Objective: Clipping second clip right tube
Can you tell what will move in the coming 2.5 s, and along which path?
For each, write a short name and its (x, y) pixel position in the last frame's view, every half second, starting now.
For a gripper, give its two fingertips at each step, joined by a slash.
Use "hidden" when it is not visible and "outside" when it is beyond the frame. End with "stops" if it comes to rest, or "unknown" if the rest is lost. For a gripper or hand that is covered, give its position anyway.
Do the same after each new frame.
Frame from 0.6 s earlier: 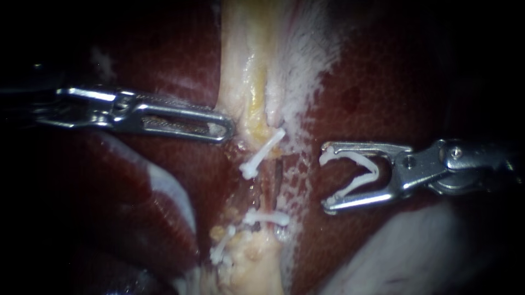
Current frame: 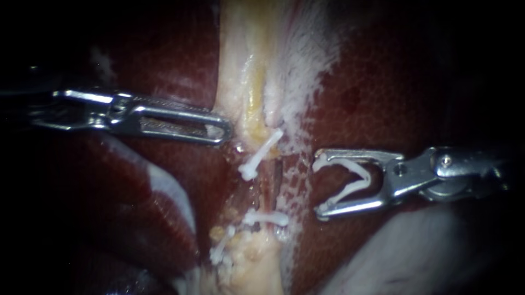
white surgical clip: (345, 182) (306, 199) (280, 212) (262, 222) (263, 224) (265, 216)
pale yellow gallbladder tissue with clipped duct: (252, 84) (238, 87) (230, 88) stops
left gripper: (231, 128)/(229, 135) (199, 124)/(197, 132) (183, 118)/(180, 128) (177, 112)/(175, 122) stops
right gripper: (316, 157)/(317, 215) (281, 176)/(280, 229) (258, 190)/(253, 241) (244, 199)/(234, 252) (245, 202)/(238, 253) (237, 212)/(234, 222)

